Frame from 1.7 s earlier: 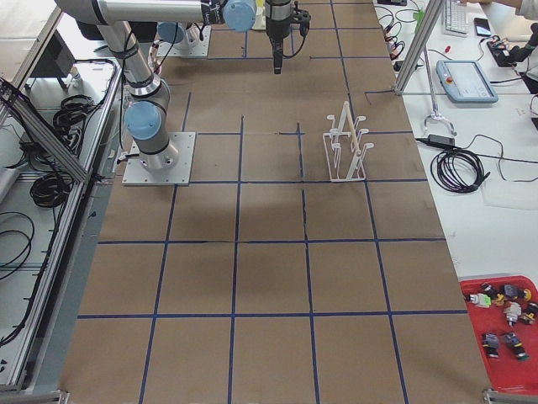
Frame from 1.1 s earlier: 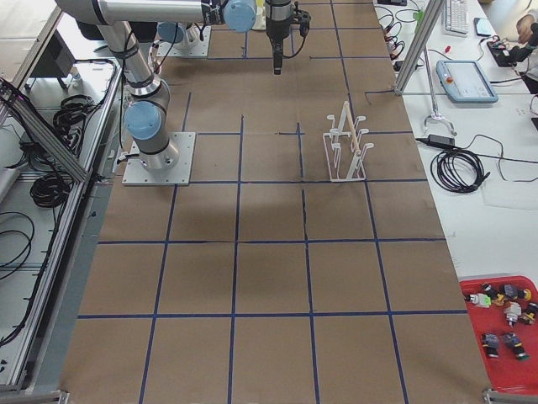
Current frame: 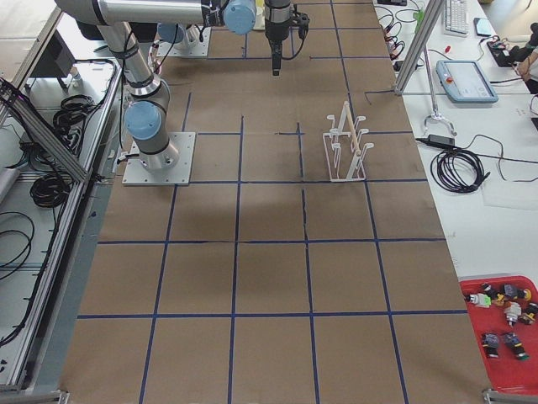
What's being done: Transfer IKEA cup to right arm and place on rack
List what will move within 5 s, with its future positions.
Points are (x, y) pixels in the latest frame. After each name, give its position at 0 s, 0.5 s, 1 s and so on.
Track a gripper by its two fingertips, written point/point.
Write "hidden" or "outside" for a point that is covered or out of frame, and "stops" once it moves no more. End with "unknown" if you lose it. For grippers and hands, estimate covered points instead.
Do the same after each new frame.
robot's left gripper: outside/(286, 2) outside/(285, 1) outside outside outside/(290, 9) (288, 14)/(287, 24) (283, 16)/(283, 25) (283, 16)/(282, 25) (284, 19)/(284, 22) (287, 9)/(287, 9) outside
robot's right gripper: (276, 59)/(276, 76) (275, 59)/(275, 76) (278, 57)/(278, 75) (280, 55)/(280, 73) (284, 56)/(285, 75) (291, 46)/(291, 67) (296, 38)/(292, 61) (300, 34)/(292, 57) (299, 36)/(290, 59) stops

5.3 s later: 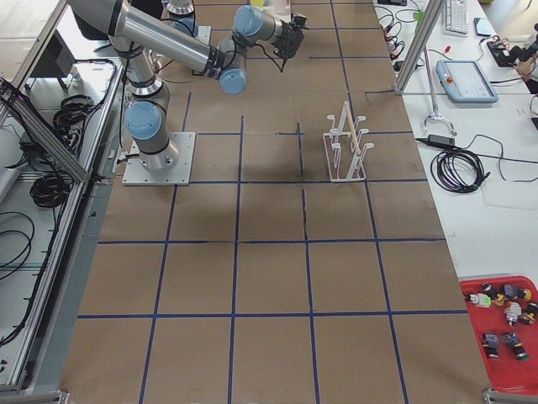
light blue cup: hidden hidden hidden (331, 18) (326, 24) (322, 31) stops
robot's left gripper: outside outside (325, 2)/(325, 2) (324, 20)/(324, 21) (321, 31)/(321, 31) (313, 33)/(312, 33) stops
robot's right gripper: (307, 31)/(295, 53) (314, 25)/(303, 48) (317, 31)/(306, 54) (317, 30)/(306, 53) (317, 29)/(306, 51) (319, 32)/(307, 54) (322, 40)/(307, 58) (323, 37)/(308, 55) (322, 35)/(307, 53) (323, 33)/(309, 52) (326, 31)/(312, 49)

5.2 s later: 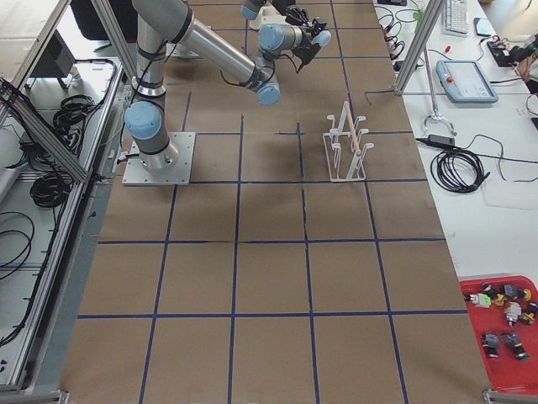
light blue cup: (320, 33) (320, 33) (320, 33) (320, 34) (320, 34) (320, 35) (320, 35) (320, 36) (325, 38) (341, 45) (356, 53)
robot's left gripper: (312, 32)/(312, 32) (312, 33)/(312, 33) (313, 33)/(312, 33) (313, 33)/(312, 33) (312, 35)/(312, 35) (312, 36)/(312, 36) (314, 36)/(310, 37) (316, 29)/(305, 34) (317, 19)/(307, 23) (312, 6)/(305, 9) outside/(306, 2)
robot's right gripper: (327, 30)/(313, 49) (329, 30)/(315, 48) (329, 31)/(315, 49) (329, 32)/(315, 50) (329, 31)/(315, 49) (328, 32)/(315, 49) (327, 33)/(317, 47) (327, 33)/(317, 46) (331, 31)/(321, 45) (346, 31)/(337, 46) (362, 43)/(357, 62)

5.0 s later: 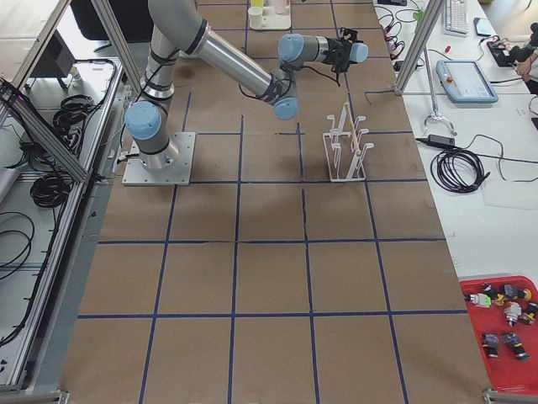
light blue cup: (356, 53) (362, 68) (368, 83) (372, 97) (370, 103) (367, 110) (364, 121) (361, 130) stops
robot's left gripper: outside/(306, 2) outside outside outside outside outside outside outside/(254, 4) (256, 7)/(255, 15) (255, 12)/(255, 20) (254, 14)/(253, 22)
robot's right gripper: (363, 43)/(357, 62) (374, 58)/(375, 77) (380, 76)/(383, 91) (377, 90)/(381, 104) (375, 97)/(378, 111) (373, 101)/(377, 114) (372, 102)/(376, 116) (370, 100)/(375, 118) (370, 99)/(375, 118) (373, 90)/(379, 109) (376, 71)/(382, 90)

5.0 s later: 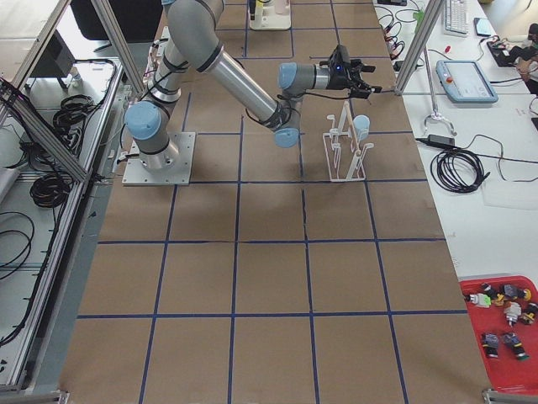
cream white cup: (256, 18) (256, 17) (256, 16) hidden hidden hidden hidden (329, 1) (329, 8) (329, 19) (331, 24)
robot's left gripper: (254, 14)/(253, 22) (254, 15)/(254, 22) (255, 19)/(255, 20) (261, 7)/(261, 7) outside outside outside outside (320, 7)/(320, 7) (321, 22)/(321, 22) (323, 25)/(322, 25)
robot's right gripper: (376, 70)/(382, 89) (373, 56)/(379, 77) (367, 41)/(372, 66) (360, 34)/(364, 60) (356, 33)/(355, 60) (352, 36)/(345, 61) (349, 38)/(338, 59) (345, 36)/(333, 57) (343, 38)/(331, 58) stops

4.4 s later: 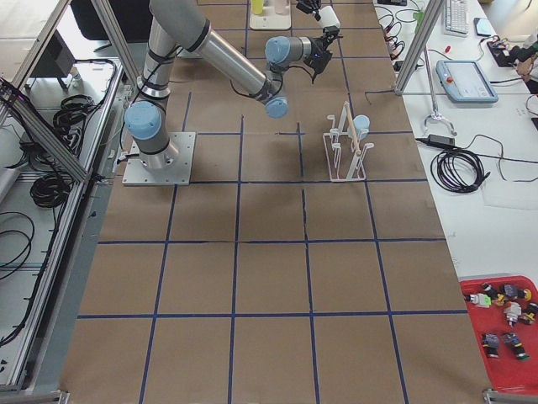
cream white cup: (329, 19) (330, 23) (331, 26) stops
robot's right gripper: (342, 37)/(330, 58) (340, 37)/(329, 58) (337, 33)/(326, 54) (336, 30)/(324, 50) (338, 27)/(325, 46) (341, 26)/(329, 45) stops

